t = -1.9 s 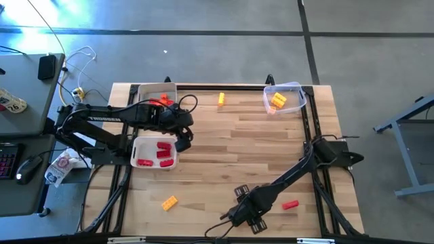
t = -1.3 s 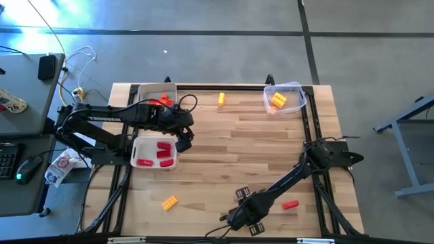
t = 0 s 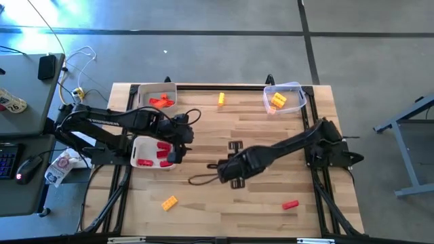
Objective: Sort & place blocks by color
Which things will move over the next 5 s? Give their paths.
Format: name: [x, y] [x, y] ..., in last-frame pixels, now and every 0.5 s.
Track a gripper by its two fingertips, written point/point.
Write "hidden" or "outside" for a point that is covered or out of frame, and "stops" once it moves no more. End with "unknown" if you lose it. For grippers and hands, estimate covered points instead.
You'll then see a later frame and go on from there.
orange-red block: hidden [209, 146] [202, 143] [201, 143] [201, 143] [201, 143] [187, 122] hidden hidden hidden [169, 100]
robot's left gripper: [193, 139]/[192, 149] [200, 142]/[198, 152] [201, 138]/[200, 149] [201, 141]/[200, 147] [200, 142]/[200, 146] [198, 141]/[197, 144] [181, 121]/[182, 124] [166, 98]/[168, 100] [162, 93]/[164, 96] [164, 96]/[168, 101] [164, 102]/[168, 107]
robot's right gripper: [229, 165]/[229, 162] [214, 148]/[214, 145] [206, 146]/[206, 142] [204, 146]/[204, 142] [205, 149]/[205, 143] [205, 148]/[205, 142] [207, 148]/[207, 140] [208, 148]/[208, 140] [208, 147]/[209, 140] [209, 147]/[209, 139] [214, 137]/[216, 130]

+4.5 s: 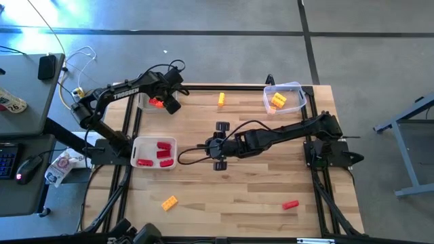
robot's left gripper: [164, 96]/[168, 101] [164, 102]/[168, 107] [166, 122]/[170, 127] [166, 143]/[170, 149] [161, 157]/[166, 165] [164, 180]/[169, 189] [165, 194]/[170, 203] [165, 200]/[169, 209] [165, 202]/[170, 210] [167, 203]/[168, 208] [173, 197]/[174, 202]
robot's right gripper: [209, 147]/[209, 139] [214, 137]/[216, 130] [217, 131]/[219, 124] [217, 131]/[219, 124] [217, 131]/[219, 124] [219, 132]/[221, 125] [219, 130]/[221, 124] [218, 130]/[220, 123] [218, 130]/[220, 123] [217, 133]/[220, 126] [215, 150]/[215, 144]

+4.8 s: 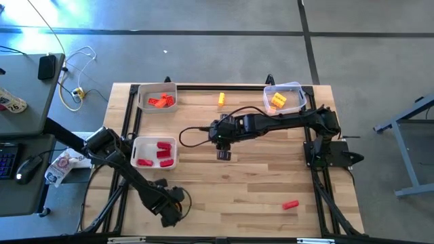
yellow-orange block: hidden hidden hidden [197, 167] [200, 162] [203, 161] [206, 159] [208, 157] [216, 150] [228, 139] [236, 132]
robot's left gripper: [168, 201]/[170, 206] [181, 187]/[182, 193] [188, 171]/[188, 177] [192, 165]/[191, 170] [200, 162]/[198, 167] [200, 161]/[199, 165] [208, 160]/[206, 164] [212, 158]/[209, 163] [213, 147]/[212, 155] [210, 128]/[211, 137] [206, 115]/[209, 123]
robot's right gripper: [215, 143]/[216, 136] [216, 153]/[215, 147] [218, 158]/[215, 149] [215, 162]/[210, 154] [214, 164]/[210, 156] [211, 165]/[207, 157] [210, 163]/[206, 156] [211, 159]/[209, 156] [216, 151]/[215, 148] [228, 143]/[228, 140] [244, 124]/[245, 121]

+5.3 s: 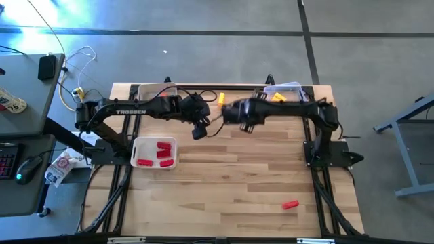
robot's left gripper: [207, 116]/[209, 125] [207, 117]/[209, 126] [208, 123]/[210, 131] [210, 129]/[212, 138] stops
robot's right gripper: [253, 109]/[254, 106] [271, 92]/[273, 89] [283, 91]/[285, 89] [290, 88]/[292, 87] [288, 91]/[290, 89] [286, 91]/[290, 87] [287, 95]/[293, 91] [276, 102]/[281, 98] [265, 128]/[268, 119] [280, 153]/[280, 144] [288, 170]/[287, 162]

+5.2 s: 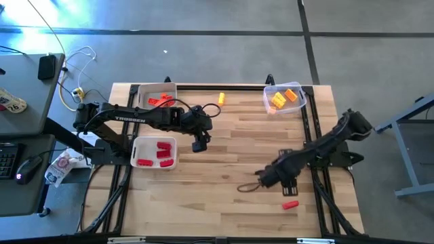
red block: [290, 205] hidden hidden hidden hidden hidden hidden [245, 144] [238, 132] [233, 129] [230, 128]
robot's left gripper: [210, 127]/[211, 136] [210, 127]/[211, 136] [212, 126]/[213, 136] [212, 126]/[213, 135] [213, 126]/[214, 135] [219, 123]/[220, 133] [220, 124]/[219, 134] [223, 127]/[223, 137] [229, 124]/[229, 134] [231, 122]/[231, 133] [231, 124]/[231, 130]
robot's right gripper: [289, 179]/[288, 171] [290, 201]/[289, 192] [291, 210]/[290, 201] [293, 210]/[292, 201] [294, 208]/[295, 205] [272, 196]/[273, 193] [251, 171]/[253, 168] [248, 149]/[249, 146] [240, 135]/[240, 131] [232, 130]/[232, 127] [229, 129]/[230, 125]

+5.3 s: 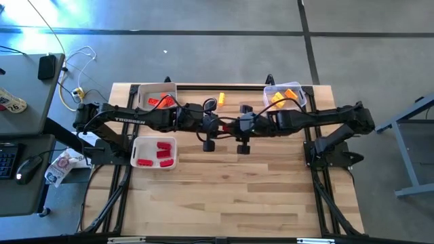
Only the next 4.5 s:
robot's left gripper: [230, 126]/[230, 130] [219, 126]/[219, 130] [194, 131]/[195, 135] [169, 139]/[170, 142] [157, 147]/[158, 150] [149, 149]/[150, 153] [150, 149]/[152, 154] [149, 149]/[153, 155] [151, 145]/[154, 152] [152, 143]/[155, 150]
robot's right gripper: [228, 133]/[229, 129] [229, 132]/[230, 122] [229, 122]/[232, 113] [222, 107]/[227, 98] [216, 96]/[222, 88] [218, 87]/[225, 83] [217, 80]/[224, 78] [213, 77]/[221, 74] [217, 86]/[225, 85] [217, 96]/[224, 96]

